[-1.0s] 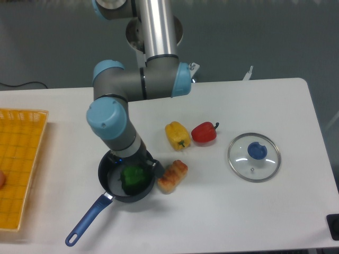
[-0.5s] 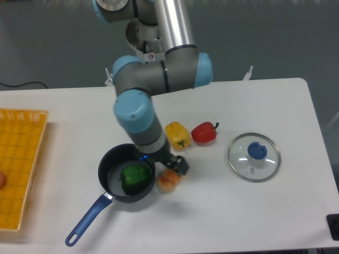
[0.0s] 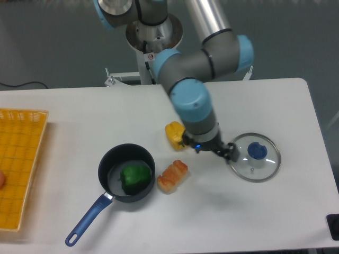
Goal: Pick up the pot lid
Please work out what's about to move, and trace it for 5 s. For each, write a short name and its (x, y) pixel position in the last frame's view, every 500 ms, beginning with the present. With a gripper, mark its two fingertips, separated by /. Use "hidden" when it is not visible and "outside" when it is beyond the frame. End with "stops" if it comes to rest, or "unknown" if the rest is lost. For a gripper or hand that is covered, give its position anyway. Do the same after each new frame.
gripper: (229, 160)/(201, 151) (254, 153)/(225, 141) (265, 146)/(239, 131) (269, 138)/(243, 125) (265, 143)/(240, 129) (266, 149)/(241, 135) (268, 155)/(243, 141) (266, 156)/(242, 142) (267, 156)/(243, 142) stops

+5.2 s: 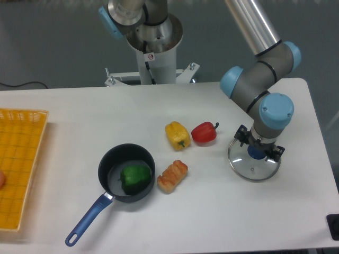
glass pot lid with blue knob: (254, 157) (254, 157) (252, 156) (252, 156) (253, 156) (253, 156) (242, 155) (227, 156) (212, 157) (197, 159) (183, 159)
gripper: (266, 158)/(243, 145) (265, 158)/(244, 145) (263, 157)/(245, 146) (261, 156)/(246, 147) (261, 155)/(247, 148) (261, 155)/(248, 148) (255, 153)/(241, 146) (238, 153)/(223, 145) (222, 155)/(207, 148) (205, 157)/(190, 150) (192, 157)/(177, 149)

